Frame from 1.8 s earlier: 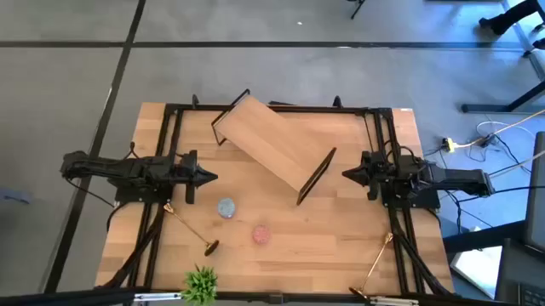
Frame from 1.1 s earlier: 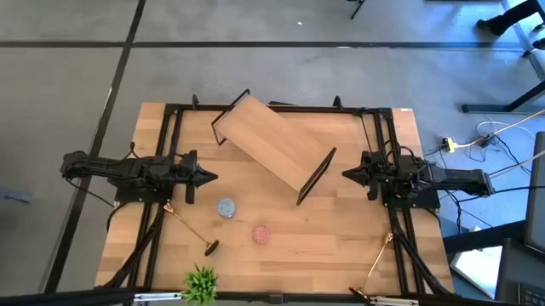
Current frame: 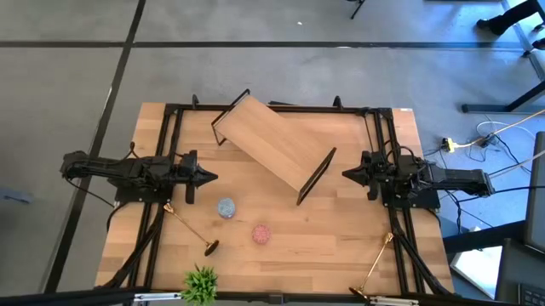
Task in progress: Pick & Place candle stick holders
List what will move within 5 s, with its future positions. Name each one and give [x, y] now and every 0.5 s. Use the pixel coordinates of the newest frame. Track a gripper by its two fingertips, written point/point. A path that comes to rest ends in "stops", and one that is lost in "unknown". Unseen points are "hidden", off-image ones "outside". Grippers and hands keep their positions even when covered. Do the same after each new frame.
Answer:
robot's left gripper: [218, 178]/[218, 178] [218, 178]/[218, 178] [218, 178]/[218, 178] [219, 170]/[219, 170] [212, 148]/[212, 148] [208, 141]/[208, 141] [207, 141]/[207, 141] [208, 141]/[208, 141] [210, 147]/[210, 147] stops
robot's right gripper: [343, 174]/[343, 174] [343, 174]/[343, 174] [343, 172]/[343, 172] [355, 139]/[355, 139] [372, 124]/[372, 124] [368, 133]/[368, 133] [323, 156]/[323, 155] [294, 197]/[294, 197] [307, 215]/[307, 214] [298, 216]/[299, 216] [295, 196]/[295, 196]

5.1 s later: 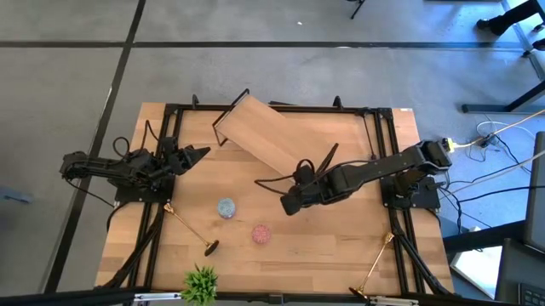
wooden shelf with black metal legs: [275, 144] [280, 137] [284, 133] stops
robot's left gripper: [211, 149]/[211, 149] [212, 150]/[212, 150] [212, 149]/[212, 149] [235, 153]/[235, 153] [243, 129]/[243, 129] [240, 123]/[240, 123] [239, 127]/[239, 127] [229, 109]/[229, 109] [225, 108]/[225, 108] [226, 106]/[226, 106] [218, 105]/[218, 105]
robot's right gripper: [297, 194]/[297, 194] [307, 180]/[307, 180] [315, 164]/[315, 164] [309, 155]/[309, 155] [323, 149]/[323, 149] [331, 150]/[331, 150] [338, 160]/[338, 160] [362, 151]/[362, 151] [359, 133]/[359, 133] [355, 134]/[355, 134] [342, 130]/[342, 130]

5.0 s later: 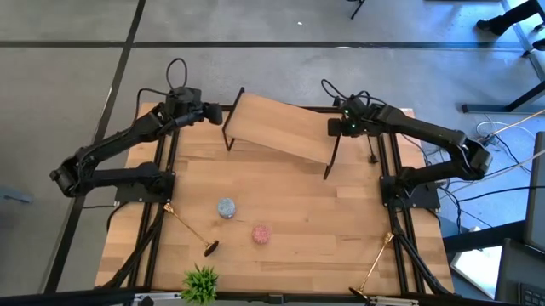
robot's left gripper: [218, 105]/[218, 105] [213, 112]/[213, 112] [227, 122]/[227, 122] [226, 136]/[226, 136] [212, 129]/[212, 129] [203, 123]/[203, 123] [198, 120]/[198, 120] [201, 122]/[201, 122] stops
robot's right gripper: [342, 130]/[342, 130] [339, 125]/[339, 125] [339, 119]/[339, 119] [338, 117]/[338, 117] [339, 102]/[339, 102] [312, 116]/[312, 116] [291, 151]/[291, 151] [289, 162]/[289, 162] [288, 163]/[288, 163] [289, 152]/[289, 152] [289, 142]/[289, 142]

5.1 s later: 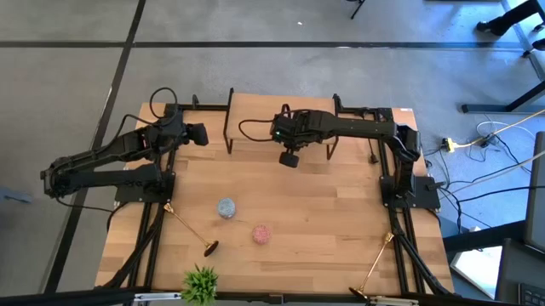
robot's left gripper: [203, 125]/[203, 125] [203, 125]/[203, 125] [205, 125]/[205, 125] [213, 149]/[213, 149] [215, 166]/[215, 166] [226, 191]/[226, 191] [229, 197]/[229, 197] stops
robot's right gripper: [289, 142]/[289, 142] [297, 152]/[297, 152] [292, 154]/[292, 154] [291, 155]/[291, 155] [295, 173]/[295, 173] [312, 179]/[312, 179] [326, 167]/[326, 167] [319, 159]/[319, 159] [318, 147]/[318, 147] [315, 149]/[315, 149] [317, 142]/[317, 142]

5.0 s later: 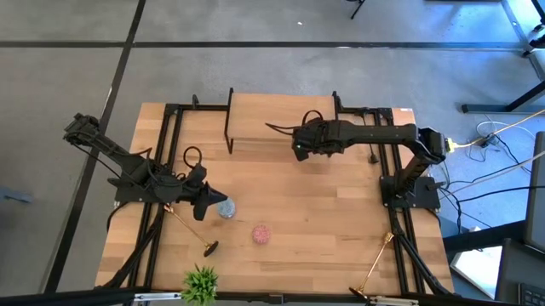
robot's left gripper: [228, 198]/[228, 199] [227, 200]/[227, 200] [227, 200]/[227, 200] [227, 200]/[227, 200] [230, 183]/[230, 183] [243, 168]/[243, 168] [255, 143]/[255, 143] [261, 126]/[261, 126] [264, 126]/[264, 126] [255, 132]/[255, 132] [251, 134]/[251, 134]
robot's right gripper: [317, 142]/[317, 142] [309, 151]/[309, 151] [313, 173]/[313, 173] [339, 199]/[339, 199] [328, 231]/[328, 231] [329, 233]/[329, 233] [344, 215]/[344, 215] [361, 175]/[361, 175] [362, 168]/[362, 168] [369, 154]/[369, 154] [367, 148]/[376, 148]

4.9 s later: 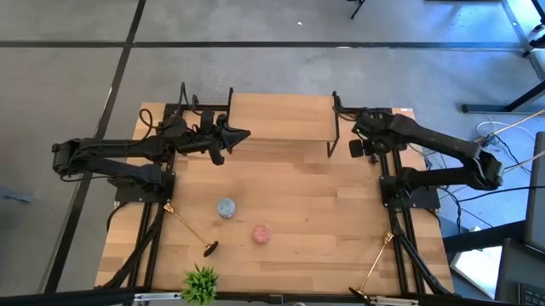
black candlestick holder: [367, 135] [367, 135] [367, 135] [367, 135] [367, 135] [367, 136] [367, 136] [368, 137] [374, 122] [358, 113] [338, 114]
robot's left gripper: [251, 133]/[251, 133] [251, 136]/[251, 136] [251, 134]/[251, 134] [251, 134]/[251, 134] [251, 134]/[251, 134] [251, 134]/[251, 134] [251, 134]/[251, 134] [251, 134]/[251, 134] [251, 134]/[251, 134] [252, 132]/[252, 132] [276, 129]/[276, 129]
robot's right gripper: [369, 150]/[374, 150] [368, 139]/[380, 139] [368, 138]/[379, 139] [363, 139]/[373, 140] [363, 148]/[373, 150] [366, 146]/[372, 147] [368, 147]/[368, 147] [368, 148]/[368, 148] [374, 134]/[374, 134] [359, 127]/[359, 127] [338, 131]/[338, 131]

